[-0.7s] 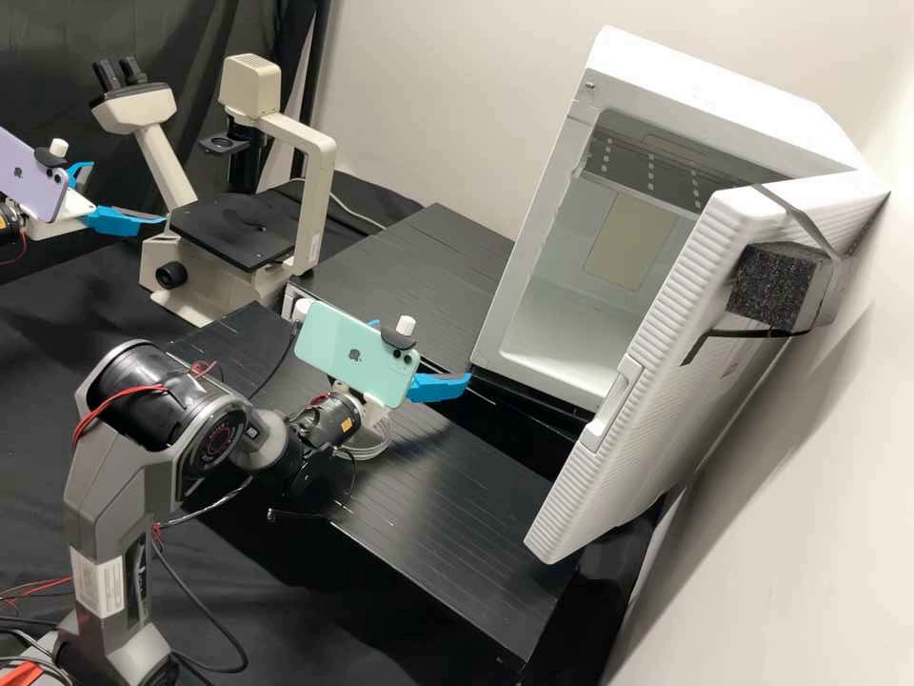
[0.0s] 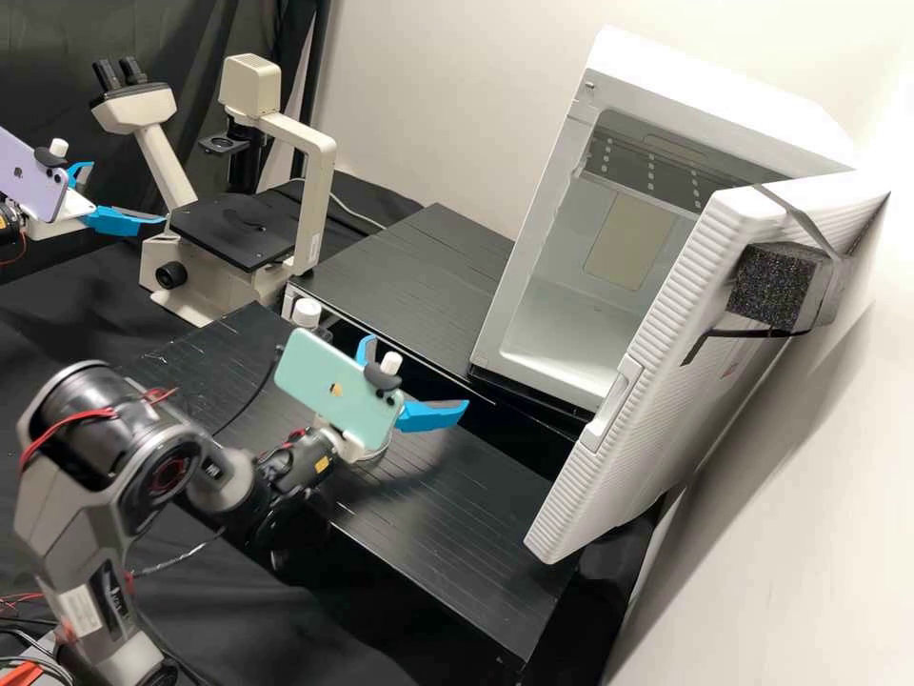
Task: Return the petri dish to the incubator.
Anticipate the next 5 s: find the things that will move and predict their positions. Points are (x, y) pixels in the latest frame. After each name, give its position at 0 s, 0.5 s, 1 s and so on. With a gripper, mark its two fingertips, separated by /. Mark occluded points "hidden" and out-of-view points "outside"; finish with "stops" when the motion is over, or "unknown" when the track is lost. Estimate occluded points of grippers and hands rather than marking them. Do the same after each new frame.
clear petri dish: (354, 427) (354, 427) (354, 427) (354, 427) (354, 427) (354, 427) (354, 427) (385, 436) (416, 444) (472, 429) (556, 382)
robot's right gripper: (459, 408)/(373, 344) (420, 436)/(327, 370) (409, 456)/(311, 395) (398, 464)/(297, 408) (402, 461)/(300, 412) (392, 451)/(312, 415) (392, 450)/(311, 413) (391, 446)/(310, 410) (409, 448)/(330, 407) (516, 460)/(452, 399) (595, 402)/(530, 344)

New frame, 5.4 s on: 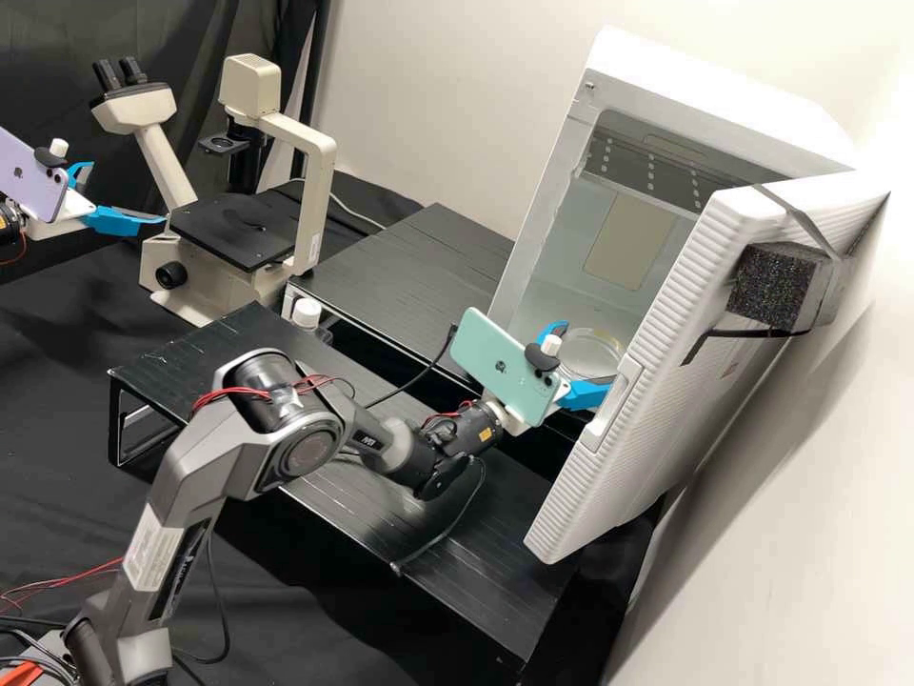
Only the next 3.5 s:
robot's right gripper: (625, 382)/(561, 329) (642, 389)/(581, 337) (640, 378)/(578, 330) (647, 382)/(569, 321) (642, 381)/(564, 322) (628, 389)/(550, 327) (608, 420)/(527, 351) (537, 452)/(458, 371)

